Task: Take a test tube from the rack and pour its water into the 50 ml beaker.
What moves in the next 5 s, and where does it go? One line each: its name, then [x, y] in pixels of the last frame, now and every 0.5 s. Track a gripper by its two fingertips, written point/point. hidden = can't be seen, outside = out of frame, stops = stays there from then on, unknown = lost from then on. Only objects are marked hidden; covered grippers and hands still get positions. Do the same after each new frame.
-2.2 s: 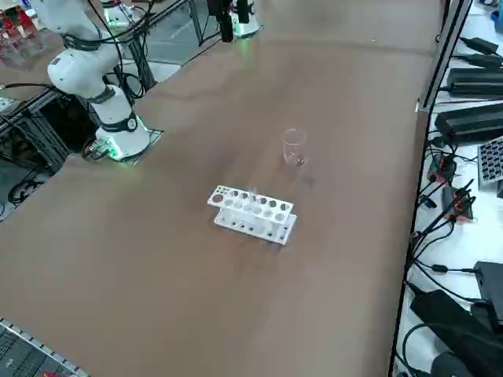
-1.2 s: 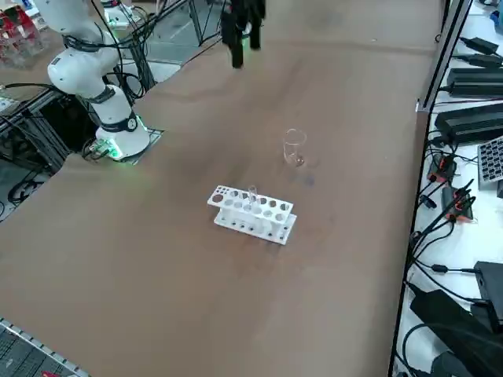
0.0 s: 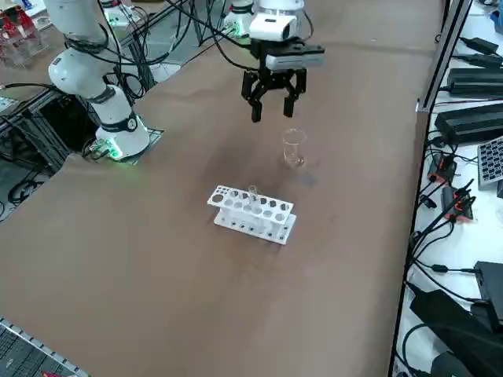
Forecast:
gripper: [255, 122]/[287, 117] [261, 138]/[294, 144] [262, 158]/[295, 166] [253, 177]/[284, 186] [242, 187]/[270, 197] [239, 191]/[266, 201] [240, 194]/[265, 202] [239, 200]/[262, 207] [240, 202]/[259, 208] [242, 204]/[258, 209] [245, 206]/[255, 209]

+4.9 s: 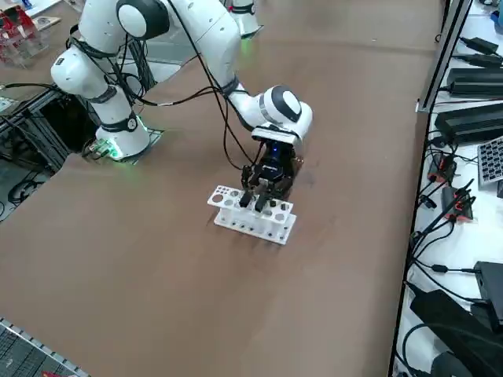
clear glass test tube: [255, 206] [257, 204] [258, 194] [263, 171] [273, 142] [283, 113] [291, 101] [296, 106] [302, 110] [301, 114] [298, 117]
gripper: [244, 206]/[256, 209] [248, 206]/[255, 208] [251, 194]/[258, 196] [254, 163]/[261, 166] [263, 124]/[271, 127] [273, 104]/[280, 107] [287, 101]/[294, 103] [295, 104]/[300, 106] [300, 110]/[305, 111] [297, 114]/[302, 115] [293, 117]/[299, 118]

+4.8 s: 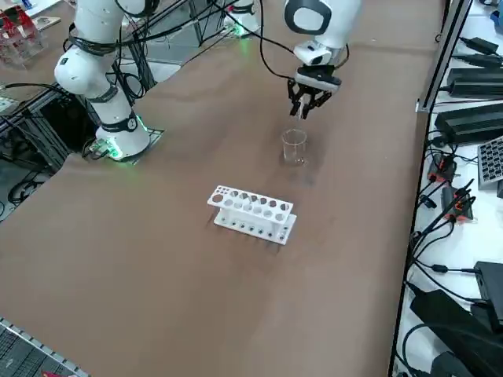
clear glass test tube: [299, 116] [297, 117] [295, 119] [293, 122] [291, 123] [288, 123] [288, 122] [287, 122] [285, 122] [280, 129] [273, 145]
gripper: [295, 115]/[300, 117] [292, 117]/[297, 119] [289, 121]/[294, 123] [285, 122]/[291, 123] [284, 120]/[289, 121] [281, 121]/[286, 121] [281, 120]/[286, 121] [283, 121]/[289, 123] [281, 117]/[287, 120] [269, 118]/[275, 121] [260, 134]/[266, 137]

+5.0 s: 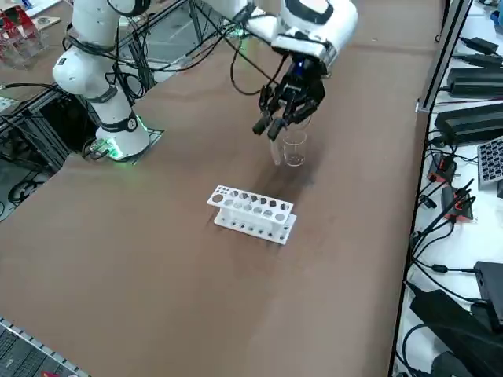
clear glass test tube: [273, 145] [267, 159] [261, 173] [255, 187] [254, 191] [253, 194] [253, 198] [254, 201] [255, 204] stops
gripper: [260, 134]/[266, 137] [248, 156]/[254, 159] [243, 164]/[250, 167] [242, 172]/[248, 175] [240, 179]/[246, 183] [241, 181]/[248, 185] [243, 184]/[249, 187] [244, 189]/[250, 192] [245, 195]/[251, 198] [244, 197]/[252, 202] [238, 188]/[264, 204]

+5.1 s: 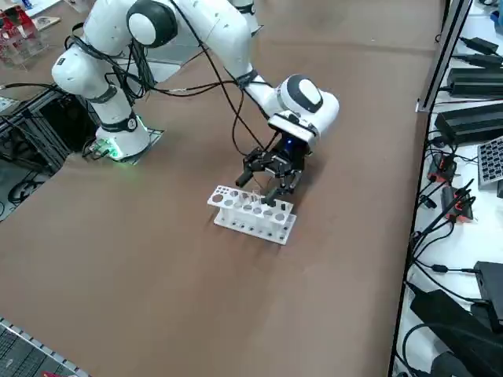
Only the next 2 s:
gripper: [238, 185]/[267, 202] [249, 147]/[279, 168] [252, 105]/[284, 125] [261, 87]/[288, 95] [259, 79]/[283, 68]

